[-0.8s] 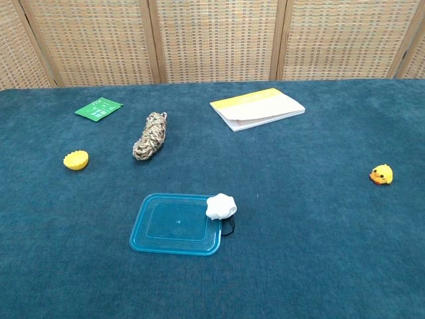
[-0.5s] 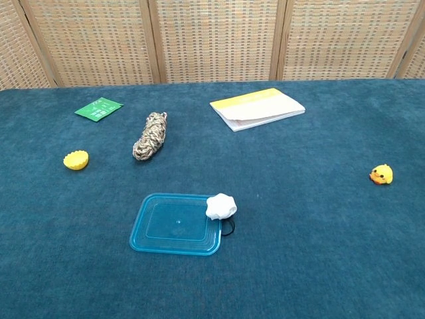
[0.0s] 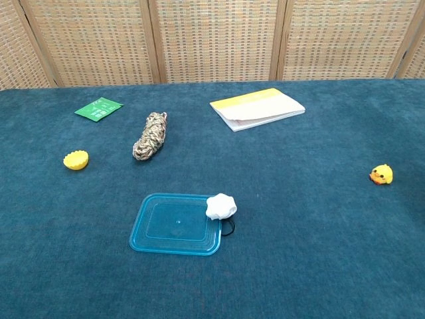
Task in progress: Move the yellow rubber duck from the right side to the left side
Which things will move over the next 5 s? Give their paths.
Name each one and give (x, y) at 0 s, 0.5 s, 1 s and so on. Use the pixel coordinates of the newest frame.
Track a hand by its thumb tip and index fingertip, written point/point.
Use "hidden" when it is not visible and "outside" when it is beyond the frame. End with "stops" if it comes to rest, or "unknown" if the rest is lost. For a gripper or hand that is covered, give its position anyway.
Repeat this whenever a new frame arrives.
yellow rubber duck: (381, 175) (381, 175) (381, 175) (381, 171) (360, 158) (297, 148) (245, 156) (229, 175) stops
right robot hand: outside (383, 174)/(365, 143) (381, 183)/(368, 158) (377, 183)/(369, 165) (354, 170)/(347, 156) (295, 162)/(285, 148) (245, 170)/(234, 157) (229, 189)/(215, 170) (240, 179)/(210, 145) (299, 136)/(270, 75) outside

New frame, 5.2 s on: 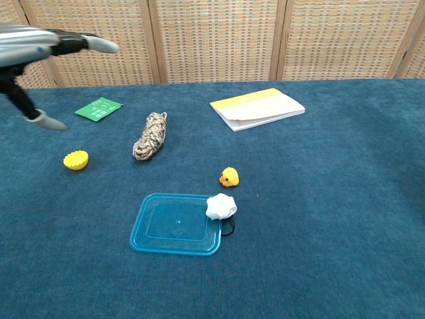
yellow rubber duck: (229, 177) (229, 177) (229, 177) (229, 177) (229, 177) (230, 173) (183, 128) (98, 127) (67, 143) (72, 151) (76, 155)
left robot hand: (65, 128)/(118, 49) (180, 154)/(219, 119) (204, 170)/(230, 150) (213, 176)/(231, 161) (223, 184)/(239, 171) (227, 180)/(239, 170) (180, 136)/(191, 125) (96, 134)/(107, 123) (65, 150)/(75, 139) (69, 157)/(79, 146) (66, 152)/(86, 122)

